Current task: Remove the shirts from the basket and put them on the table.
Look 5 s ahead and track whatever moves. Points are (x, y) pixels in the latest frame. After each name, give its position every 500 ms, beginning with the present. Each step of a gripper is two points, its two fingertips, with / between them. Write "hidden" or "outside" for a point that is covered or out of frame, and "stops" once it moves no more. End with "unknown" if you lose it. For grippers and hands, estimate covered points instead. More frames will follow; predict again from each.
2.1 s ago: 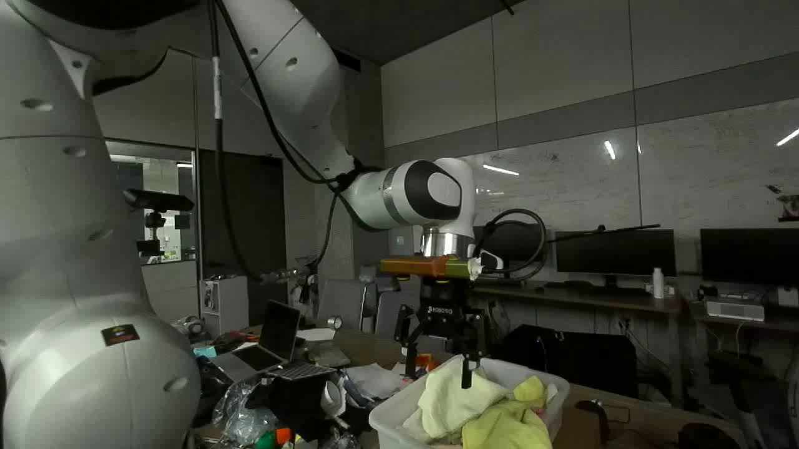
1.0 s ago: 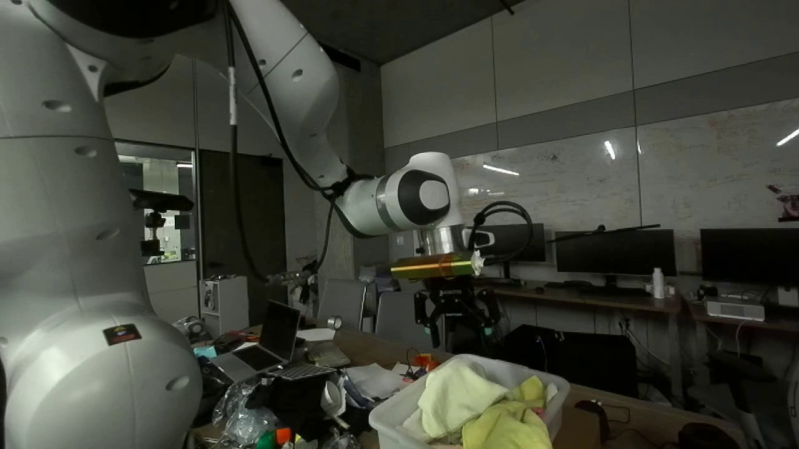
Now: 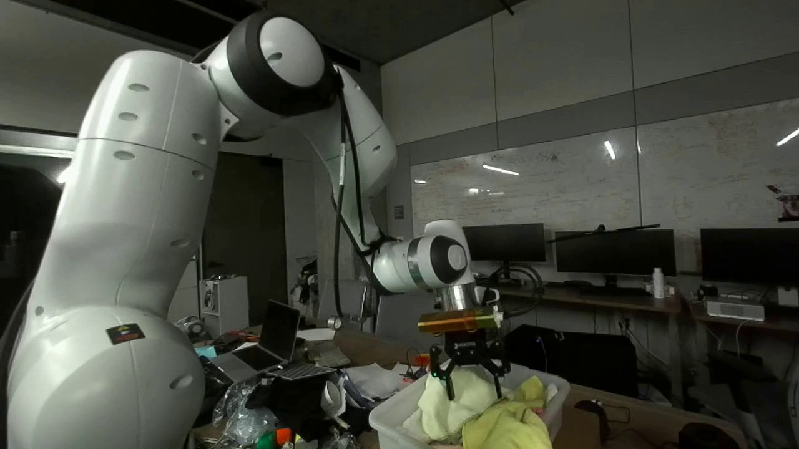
bright yellow shirt: (509, 424) (509, 426) (509, 428) (511, 429) (508, 417) (484, 364) (443, 327) (399, 326) (355, 324) (367, 322) hidden
pale cream shirt: (459, 402) (461, 405) (462, 409) (463, 410) (467, 399) (466, 370) (439, 351) (394, 349) (349, 347) (367, 337) hidden
gripper: (498, 395)/(454, 397) (505, 417)/(460, 415) (509, 430)/(469, 426) (497, 431)/(483, 430) (502, 400)/(496, 399) (487, 315)/(481, 314) (449, 277)/(444, 275) (386, 279)/(382, 277) (354, 290)/(350, 288) (372, 292)/(369, 291) (396, 307)/(378, 309)

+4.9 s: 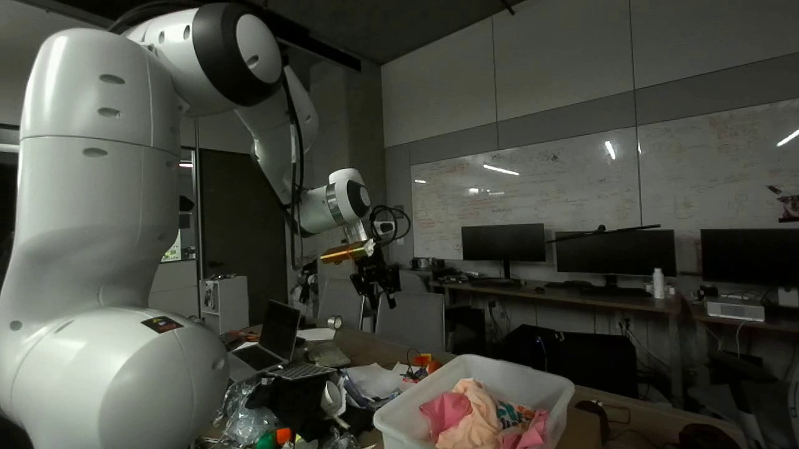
peach printed shirt: (482, 420) (482, 420) (482, 420) (482, 420) (482, 420) (482, 421) (482, 423) (483, 425) (487, 415) (501, 378) (468, 326)
pink shirt: (481, 425) (481, 425) (481, 425) (481, 425) (481, 425) (481, 425) (481, 426) (485, 427) (492, 421) (519, 406) (500, 381)
gripper: (393, 306)/(377, 308) (430, 313)/(402, 318) (490, 342)/(456, 338) (503, 374)/(468, 359) (508, 412)/(473, 393) (517, 437)/(479, 419) (521, 445)/(485, 428) (510, 443)/(497, 437) (512, 417)/(509, 416) (507, 336)/(504, 336) (473, 281)/(471, 280)

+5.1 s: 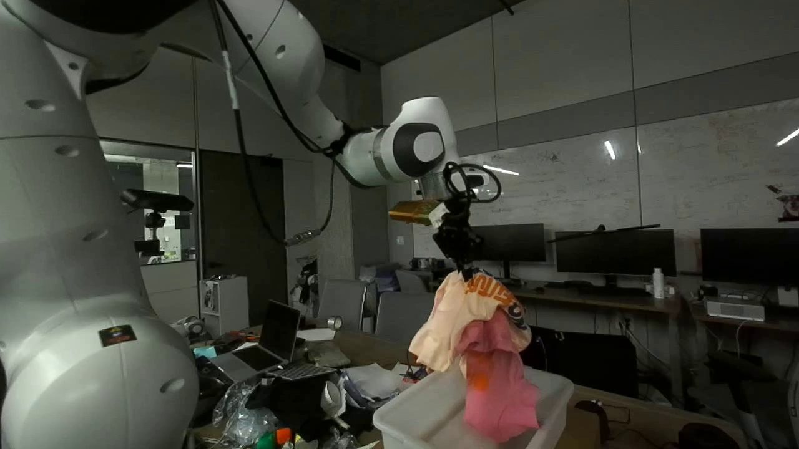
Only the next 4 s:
peach printed shirt: (463, 319) (414, 329) (368, 336) (331, 336) (337, 316) (344, 369) (348, 441) stops
pink shirt: (497, 378) (447, 386) (415, 387) (371, 382) (371, 365) hidden hidden hidden hidden
gripper: (469, 278)/(466, 277) (422, 285)/(420, 284) (371, 293)/(368, 292) (340, 287)/(337, 287) (345, 273)/(343, 273) (341, 263)/(339, 263) (359, 269)/(342, 272) (393, 285)/(363, 297) (435, 319)/(395, 328)

